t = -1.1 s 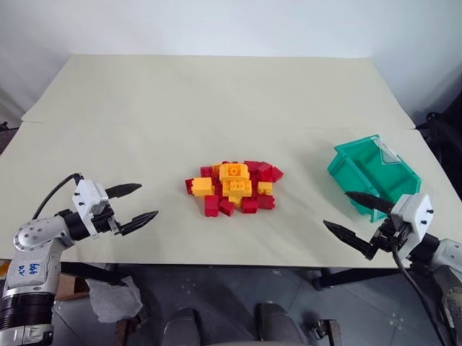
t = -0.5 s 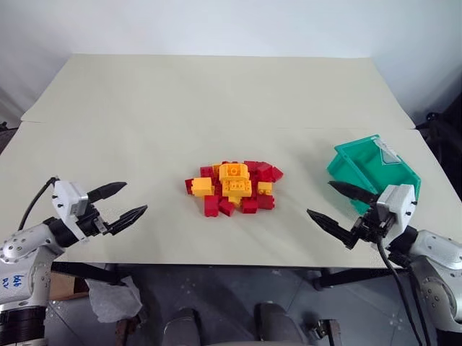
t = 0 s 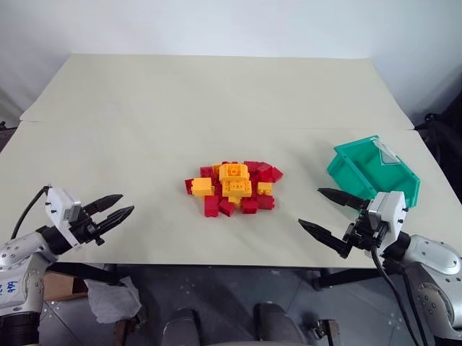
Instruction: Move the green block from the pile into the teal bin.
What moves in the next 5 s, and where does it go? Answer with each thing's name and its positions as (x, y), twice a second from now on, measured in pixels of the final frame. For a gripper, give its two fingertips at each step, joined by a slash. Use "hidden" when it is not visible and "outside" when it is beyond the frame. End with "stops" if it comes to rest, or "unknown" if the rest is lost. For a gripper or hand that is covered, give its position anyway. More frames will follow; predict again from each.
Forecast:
green block: hidden hidden hidden (230, 184) (228, 183) (227, 182) (227, 183) (226, 182) (222, 180) (251, 158) (366, 145)
yellow sloped block: (234, 172) (234, 172) (234, 166) (234, 151) (226, 139) (220, 130) (221, 130) (219, 130) (214, 129) (218, 129) (224, 129)
long yellow block: (237, 188) (236, 188) (235, 181) (236, 169) (238, 166) (240, 164) (240, 164) (239, 163) (235, 161) (239, 161) (244, 161)
red block: (250, 167) (250, 167) (249, 167) hidden hidden (244, 151) (245, 151) (245, 151) hidden (243, 149) (250, 150)
left gripper: (123, 195)/(134, 206) (134, 194)/(153, 216) (147, 199)/(163, 223) (153, 199)/(169, 224) (155, 198)/(171, 224) (157, 198)/(173, 224) (156, 198)/(172, 224) (159, 198)/(174, 224) (165, 200)/(179, 227) (180, 188)/(194, 218) (202, 176)/(214, 208)
right gripper: (317, 190)/(298, 220) (286, 194)/(274, 218) (237, 198)/(239, 201) (232, 185)/(234, 188) (247, 195)/(249, 198) (257, 198)/(258, 204) (249, 177)/(244, 198) (238, 169)/(232, 192) (223, 171)/(218, 189) (259, 150)/(248, 168) (381, 143)/(356, 153)

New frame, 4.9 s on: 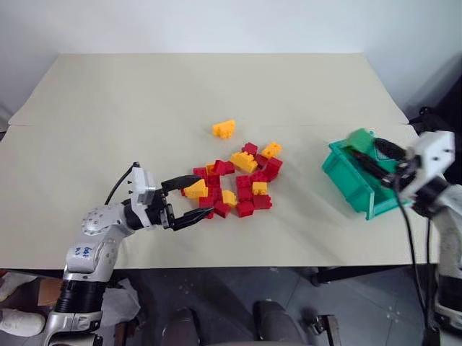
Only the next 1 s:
green block: (359, 141) (390, 161) (377, 178)
left gripper: (202, 177)/(214, 208) (204, 174)/(214, 205) (173, 180)/(187, 209)
right gripper: (374, 140)/(349, 149) (407, 157)/(383, 169) (365, 163)/(344, 197)

